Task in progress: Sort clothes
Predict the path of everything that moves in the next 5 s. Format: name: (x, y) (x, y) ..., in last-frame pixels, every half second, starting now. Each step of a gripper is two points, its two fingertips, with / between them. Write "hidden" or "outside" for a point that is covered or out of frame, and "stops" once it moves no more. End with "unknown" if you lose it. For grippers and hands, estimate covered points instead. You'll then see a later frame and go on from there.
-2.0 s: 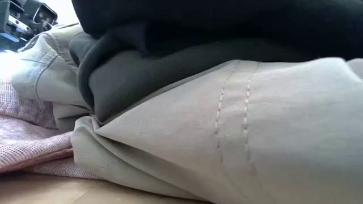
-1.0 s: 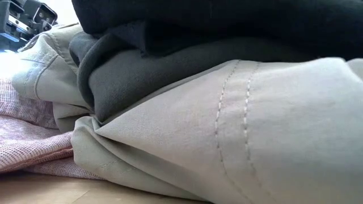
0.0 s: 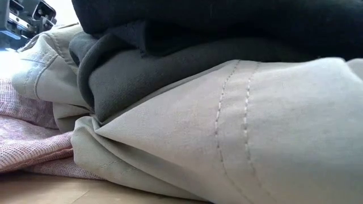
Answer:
robot's left gripper: (87, 38)/(87, 38) (89, 21)/(89, 21) (92, 18)/(92, 18) (89, 7)/(89, 7) (92, 15)/(92, 15) (92, 15)/(92, 15) (92, 14)/(92, 14) (92, 14)/(92, 14) (92, 14)/(92, 14) (91, 11)/(91, 11) (90, 9)/(90, 9)
robot's right gripper: (287, 28)/(287, 28) outside outside outside outside outside outside outside outside outside (199, 49)/(200, 50)

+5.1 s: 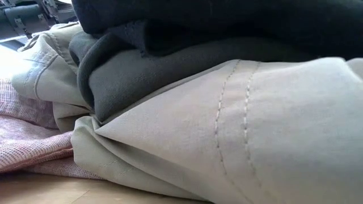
black garment: (221, 24) (221, 24) (221, 24) (221, 24) (220, 24) (218, 25) (216, 19) (214, 12) (209, 7) (192, 7) hidden
dark grey sweatshirt: (173, 69) (173, 69) (173, 69) (173, 69) (172, 70) (170, 71) (174, 65) (178, 58) (181, 52) stops
khaki trousers: (218, 127) (218, 127) (218, 127) (218, 127) (218, 128) (216, 129) (214, 127) (212, 125) stops
robot's right gripper: (197, 52)/(199, 53) (207, 37)/(209, 41) outside outside (274, 18)/(253, 33) (253, 78)/(236, 83) (245, 28)/(243, 30) outside outside outside (185, 75)/(185, 75)

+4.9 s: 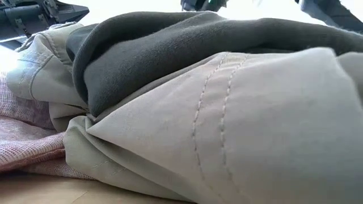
robot's right gripper: (183, 67)/(183, 67) (194, 96)/(195, 96) (202, 35)/(204, 38) outside (206, 40)/(206, 38) (193, 65)/(196, 67) (194, 118)/(196, 117) (190, 56)/(192, 57) outside outside/(296, 3) (338, 111)/(334, 116)

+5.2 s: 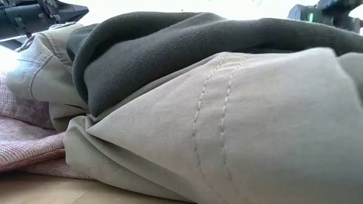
robot's right gripper: (338, 138)/(338, 142) (345, 147)/(345, 147) (280, 0)/(280, 2) outside (162, 65)/(164, 66) (170, 64)/(173, 66) (179, 14)/(178, 19) (230, 58)/(220, 64) (234, 23)/(222, 30) (201, 40)/(195, 51) (194, 47)/(189, 56)

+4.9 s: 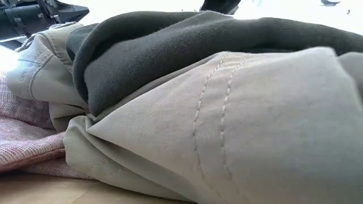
dark grey sweatshirt: (181, 52) (181, 52) (201, 43) (203, 43) (216, 45) (218, 45) (214, 44) (201, 41) (201, 45) (208, 46) (209, 48)
khaki trousers: (210, 124) (210, 124) (226, 119) (228, 120) (228, 126) (229, 126) (221, 126) (199, 122) (197, 128) stops
pink woven cloth: (30, 131) (30, 131) (40, 131) (42, 131) (42, 131) (42, 131) (37, 133) (24, 131) stops
robot's right gripper: (194, 49)/(189, 57) (200, 60)/(191, 71) (260, 133)/(236, 132) outside outside (214, 60)/(203, 70) (200, 152)/(190, 148) (175, 39)/(175, 41) outside (223, 15)/(220, 20) (238, 50)/(223, 59)

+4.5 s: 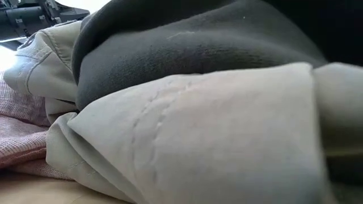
dark grey sweatshirt: (208, 46) (209, 48) (211, 49) (235, 85) (232, 81) (195, 52) (199, 49) (197, 64) stops
khaki trousers: (200, 129) (199, 130) (198, 131) (158, 128) (157, 130) (147, 139) stops
pink woven cloth: (23, 131) (23, 131) (23, 131) (27, 125) (34, 126) hidden hidden hidden hidden hidden hidden
robot's right gripper: (223, 15)/(220, 20) (238, 50)/(223, 59) (247, 13)/(196, 52) (184, 168)/(172, 156) (202, 50)/(196, 57) outside outside (188, 72)/(193, 73) (190, 29)/(195, 31) (183, 74)/(188, 75) (188, 94)/(191, 94)

